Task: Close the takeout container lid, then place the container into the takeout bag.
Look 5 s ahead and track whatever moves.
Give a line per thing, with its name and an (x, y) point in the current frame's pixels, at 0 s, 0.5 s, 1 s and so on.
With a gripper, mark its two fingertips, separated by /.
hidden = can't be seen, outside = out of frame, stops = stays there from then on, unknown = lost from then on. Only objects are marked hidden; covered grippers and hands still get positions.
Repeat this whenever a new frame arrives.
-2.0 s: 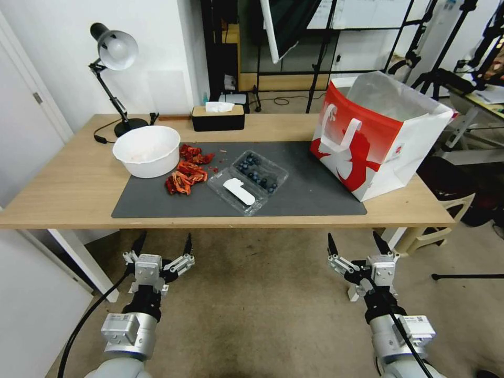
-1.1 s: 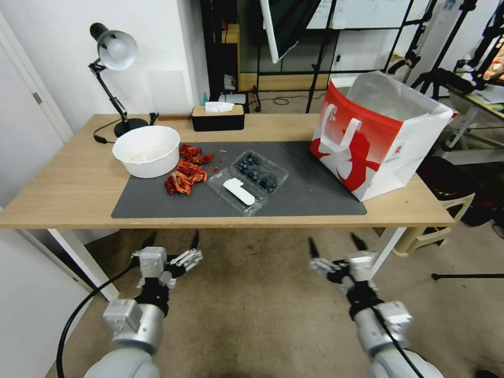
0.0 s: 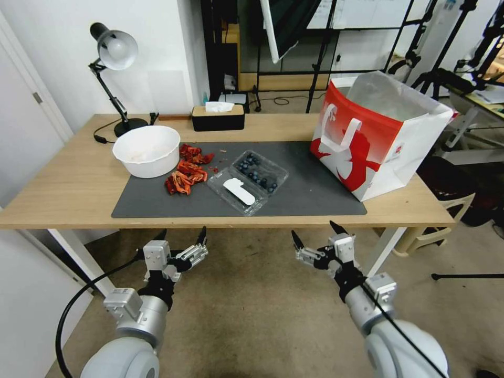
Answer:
clear plastic blueberry container: (248, 183) (248, 183) (248, 183) (248, 183) (248, 183) (248, 183) (246, 181) (242, 179) (237, 178) stops
robot's left gripper: (167, 230)/(205, 227) (166, 229)/(203, 227) (159, 230)/(197, 228) (156, 231)/(193, 228) (155, 231)/(192, 228) (155, 231)/(192, 228) (153, 231)/(190, 228) (151, 233)/(188, 229) stops
robot's right gripper: (329, 225)/(293, 235) (314, 204)/(284, 209) (292, 194)/(270, 189) (276, 197)/(253, 193) (270, 197)/(247, 193) (271, 197)/(248, 192) (262, 195)/(239, 188) (251, 192)/(229, 186) (237, 193)/(214, 189) (227, 194)/(203, 191) (269, 179)/(241, 188)

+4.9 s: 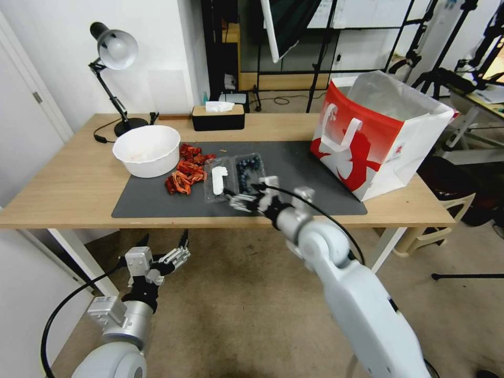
robot's left gripper: (149, 235)/(186, 230) (152, 235)/(189, 230) (160, 235)/(196, 231) (171, 233)/(204, 227) (195, 221)/(217, 206) (214, 214)/(228, 193) (228, 208)/(240, 183) (230, 201)/(241, 174) stops
robot's right gripper: (258, 182)/(230, 189) (310, 189)/(276, 199) (323, 213)/(287, 220) (326, 215)/(289, 222) (325, 216)/(288, 223) (321, 218)/(285, 227) (324, 221)/(287, 229) (327, 223)/(290, 231) stops

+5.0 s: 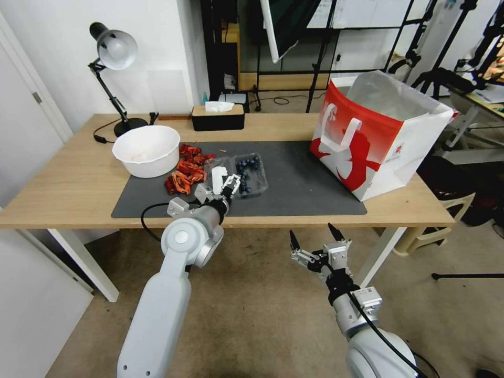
clear plastic blueberry container: (235, 177) (235, 176) (238, 171) (240, 169) (245, 169) (250, 169) stops
robot's left gripper: (232, 201)/(243, 175) (226, 195)/(236, 170) (224, 183)/(237, 160) (221, 176)/(235, 155) (229, 165)/(247, 151) (247, 170)/(265, 157) (253, 172)/(265, 160) (256, 175)/(260, 172) (257, 177)/(258, 177) stops
robot's right gripper: (328, 225)/(291, 232) (326, 225)/(289, 233) (325, 228)/(288, 235) (325, 228)/(288, 236) (325, 229)/(288, 237) (324, 229)/(287, 237) (325, 229)/(288, 237) (323, 226)/(287, 233) (328, 214)/(291, 219) (329, 198)/(300, 195) (291, 173)/(271, 160)

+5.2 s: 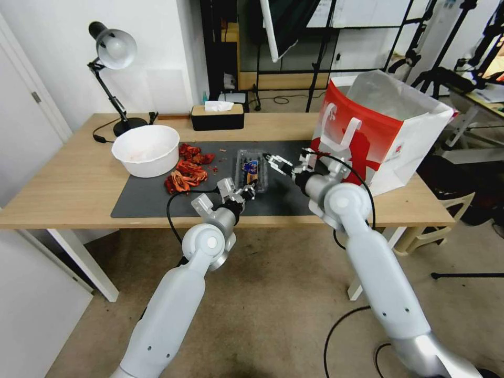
clear plastic blueberry container: (251, 171) (251, 171) (250, 171) (250, 171) (249, 171) (251, 168) (260, 151) (287, 131) (340, 108) (393, 84) hidden
robot's left gripper: (256, 180)/(257, 180) (255, 180)/(255, 180) (255, 180)/(255, 180) (254, 180)/(254, 180) (250, 177)/(250, 177) (224, 172)/(224, 172) (195, 191)/(207, 191) (167, 219)/(199, 220) (161, 235)/(196, 235) stops
robot's right gripper: (285, 167)/(264, 154) (273, 172)/(251, 159) (264, 175)/(243, 161) (258, 175)/(243, 164) (254, 174)/(250, 171) (253, 166)/(253, 166) (264, 149)/(263, 149) (292, 100)/(292, 99) (398, 21)/(398, 20) (417, 72)/(416, 72) (398, 98)/(393, 93)

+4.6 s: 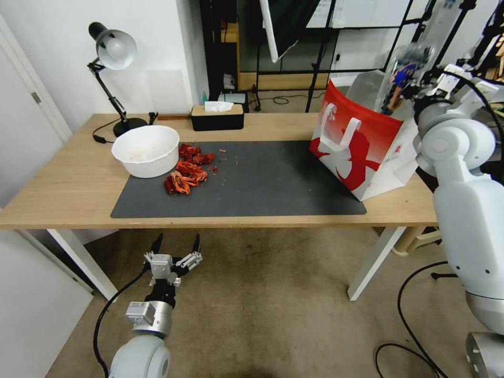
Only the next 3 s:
robot's right gripper: (411, 78)/(411, 78) (399, 100)/(391, 93) (409, 85)/(380, 68) (370, 81)/(336, 75) (362, 157)/(323, 162) (368, 214)/(330, 212) (357, 229)/(321, 226)

